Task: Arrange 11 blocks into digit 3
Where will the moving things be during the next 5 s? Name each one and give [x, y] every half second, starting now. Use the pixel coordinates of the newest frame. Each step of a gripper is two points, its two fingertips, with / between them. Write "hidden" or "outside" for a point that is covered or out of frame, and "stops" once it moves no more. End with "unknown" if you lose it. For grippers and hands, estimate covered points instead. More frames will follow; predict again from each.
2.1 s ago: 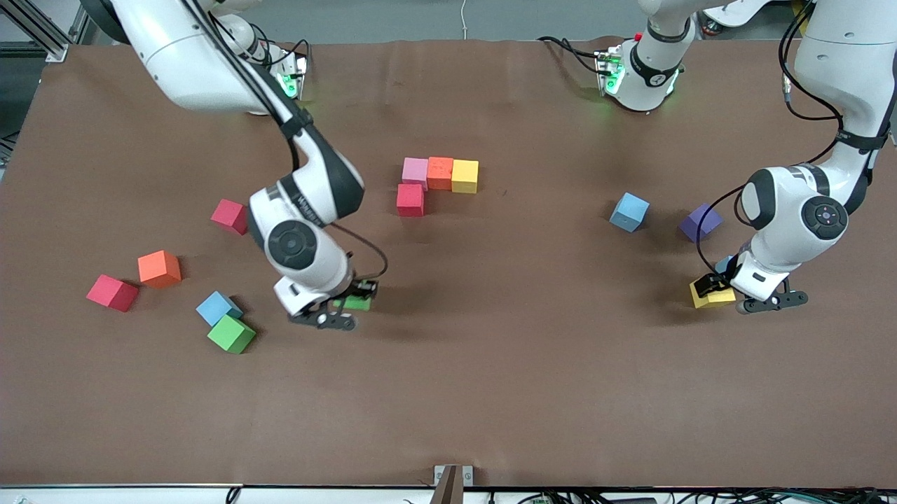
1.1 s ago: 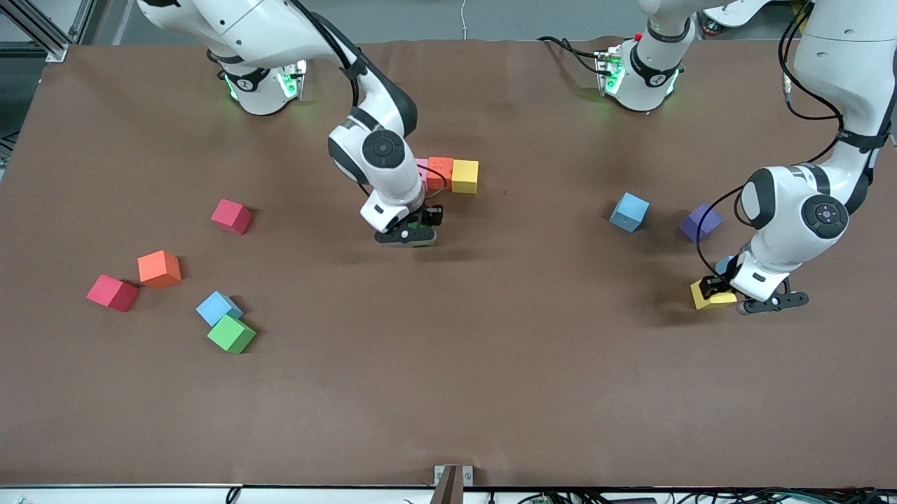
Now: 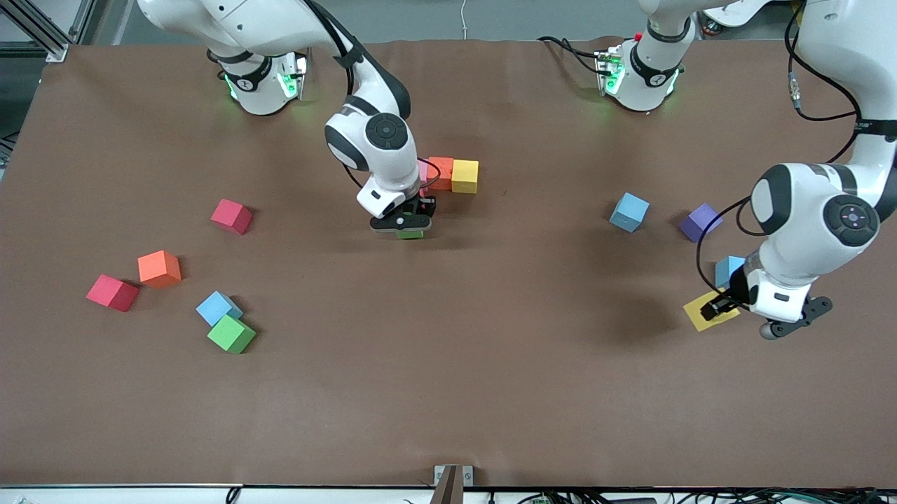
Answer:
yellow block: [711, 311] [648, 304] [607, 288] [571, 270] [541, 258] [517, 251] [491, 245] [460, 230] [448, 231] [440, 228] [438, 229]
robot's left gripper: [707, 317]/[726, 306] [648, 313]/[663, 298] [593, 301]/[606, 283] [552, 283]/[561, 263] [548, 264]/[554, 243] [522, 265]/[524, 244] [494, 251]/[495, 230] [464, 236]/[464, 216] [449, 234]/[449, 214] [443, 232]/[443, 213] [437, 233]/[437, 214]
robot's right gripper: [398, 223]/[420, 222] [398, 223]/[420, 222] [398, 223]/[420, 222] [397, 224]/[419, 223] [390, 224]/[421, 223] [386, 225]/[421, 224] [365, 239]/[402, 244] [295, 272]/[329, 286] [206, 293]/[236, 313] [175, 296]/[211, 309] [180, 287]/[216, 296]

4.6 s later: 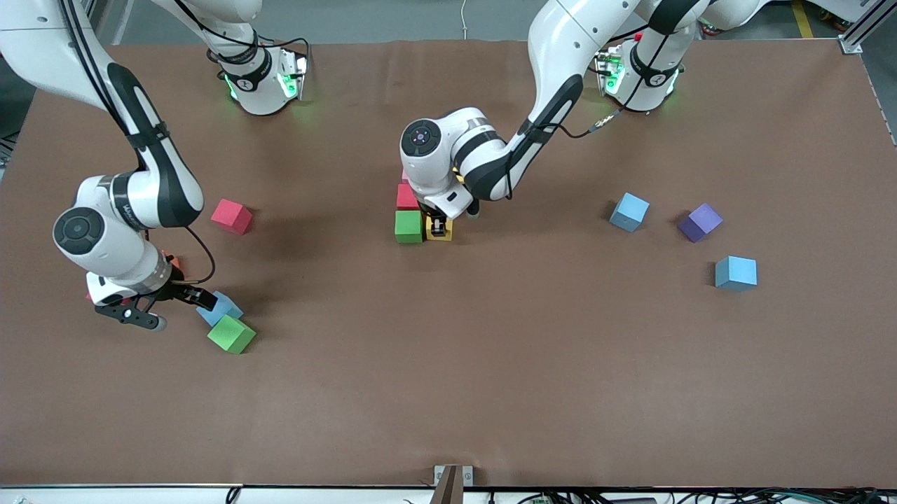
red block: [231, 216] [231, 216] [231, 216] [231, 216] [232, 216] [231, 217] [229, 218] [234, 241] [284, 267] [347, 281] [373, 278]
robot's left gripper: [441, 231]/[441, 212] [437, 234]/[437, 215] [438, 236]/[438, 217] [437, 237]/[437, 217] [436, 237]/[436, 218] [434, 239]/[434, 216] [433, 250]/[432, 217] [471, 267]/[475, 231] [546, 287]/[555, 249] [609, 307]/[625, 270] [655, 310]/[682, 279]
robot's right gripper: [173, 296]/[209, 307] [184, 276]/[220, 285] [186, 236]/[222, 246] [196, 214]/[230, 225] [202, 211]/[236, 222] [213, 209]/[244, 218] [220, 211]/[239, 215] [216, 235]/[237, 238] [261, 262]/[283, 262] [342, 277]/[363, 275] [369, 276]/[390, 274]

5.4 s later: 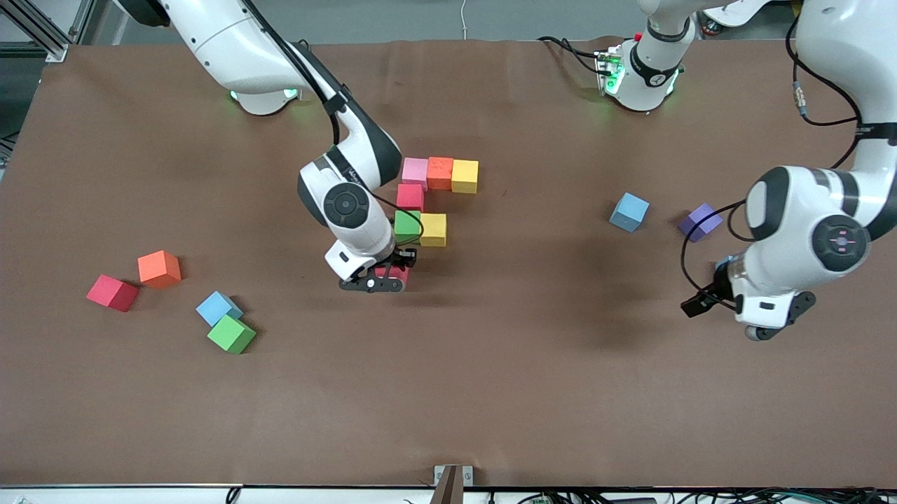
red block: [391, 276] [396, 270] [400, 264] [403, 261] stops
robot's left gripper: [686, 308]/[718, 283] [696, 297]/[733, 283] [716, 286]/[758, 279] [730, 279]/[772, 278] [733, 276]/[774, 277] [731, 276]/[773, 277] [732, 281]/[772, 283] [725, 284]/[764, 287] [728, 286]/[769, 289] [726, 282]/[767, 283] [727, 277]/[766, 277]
robot's right gripper: [381, 267]/[402, 267] [391, 259]/[412, 262] [389, 255]/[410, 258] [391, 254]/[411, 256] [393, 252]/[413, 254] [393, 252]/[413, 254] [394, 251]/[414, 253] [392, 251]/[414, 253] [390, 250]/[419, 252] [385, 250]/[421, 254] [366, 268]/[405, 275]

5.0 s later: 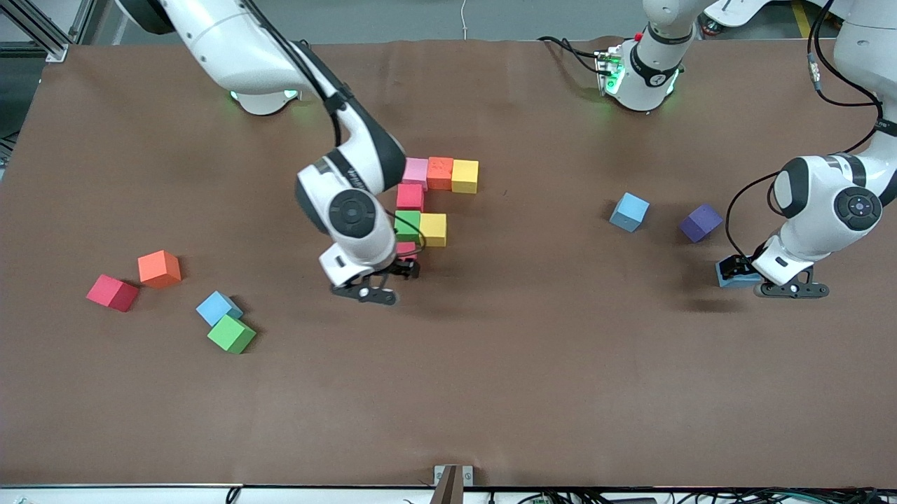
light blue block: [737, 272] [737, 272] [736, 273] [727, 281] [700, 290] [652, 288] [592, 274] [543, 257] [505, 243] [487, 237] [478, 234]
robot's left gripper: [727, 277]/[766, 278] [728, 279]/[765, 277] [732, 281]/[756, 279] [723, 292]/[745, 289] [700, 302]/[722, 295] [654, 301]/[674, 290] [591, 289]/[607, 274] [545, 269]/[555, 251] [512, 253]/[517, 232] [483, 256]/[485, 235] [482, 249]/[482, 229]
robot's right gripper: [367, 268]/[405, 275] [297, 293]/[335, 306] [223, 313]/[261, 327] [183, 317]/[219, 334] [166, 329]/[200, 346] [179, 328]/[206, 351] [193, 323]/[216, 351] [223, 317]/[224, 357] [222, 320]/[204, 358] [225, 325]/[199, 360] [241, 319]/[215, 351]

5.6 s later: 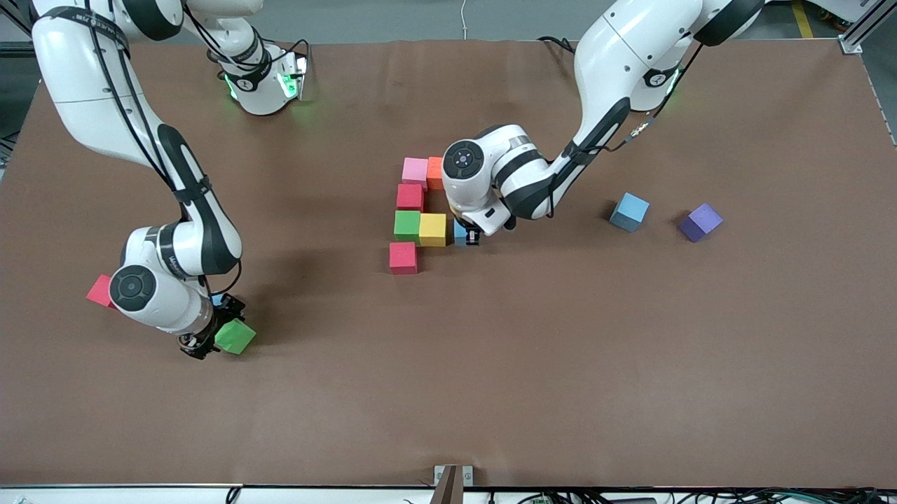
green block: [233, 335] [235, 339] [243, 348] [274, 343] [314, 320] [349, 306] [359, 304] [368, 302] [380, 298] [394, 292] [407, 286]
robot's left gripper: [475, 239]/[475, 219] [474, 238]/[474, 218] [471, 237]/[472, 218] [468, 240]/[469, 220] [467, 240]/[468, 220] [467, 241]/[468, 221] [465, 240]/[467, 220] [463, 244]/[465, 213] [478, 255]/[482, 220] [529, 269]/[537, 232] [588, 258]/[599, 222]
robot's right gripper: [239, 319]/[215, 349] [239, 324]/[223, 345] [238, 337]/[221, 360] [266, 335]/[263, 361] [305, 315]/[321, 333] [350, 295]/[374, 303] [365, 295]/[389, 300] [359, 299]/[384, 304] [363, 298]/[388, 302] [388, 290]/[412, 290] [397, 288]/[421, 288]

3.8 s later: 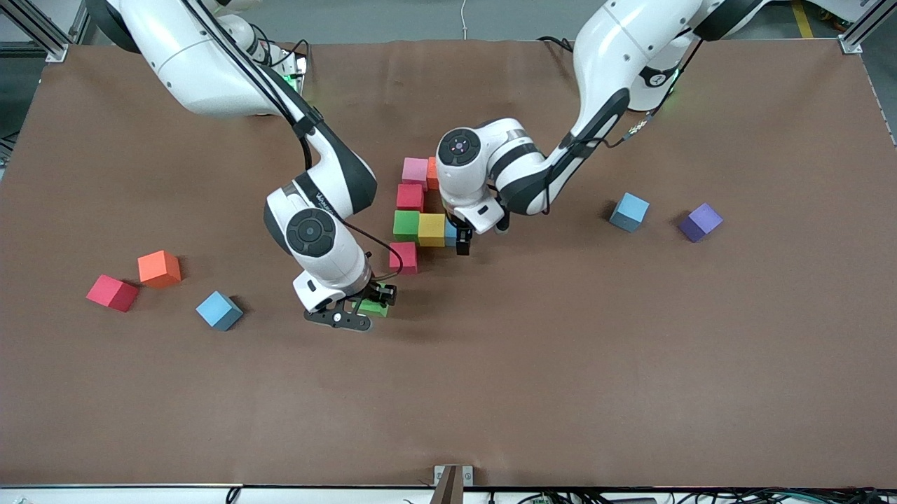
green block: [374, 301] [388, 295] [402, 288] [411, 283] [407, 284] stops
light blue block: [629, 211] hidden hidden [629, 211] [629, 211] [629, 211] [629, 212] [631, 216] [632, 220] [627, 228] [597, 250]
robot's left gripper: [465, 249]/[468, 216] [509, 267]/[515, 230] [563, 262]/[572, 225] [624, 253]/[637, 219] [636, 240]/[650, 208] [635, 230]/[649, 199] [632, 228]/[646, 198] [631, 225]/[644, 195] [632, 222]/[641, 201] [640, 240]/[645, 223] [610, 262]/[612, 243]
robot's right gripper: [360, 299]/[384, 303] [381, 292]/[406, 294] [394, 289]/[418, 289] [399, 285]/[423, 285] [396, 287]/[419, 288] [393, 287]/[416, 287] [392, 287]/[415, 287] [384, 285]/[421, 285] [382, 286]/[419, 287] [366, 292]/[406, 296] [312, 305]/[355, 311]

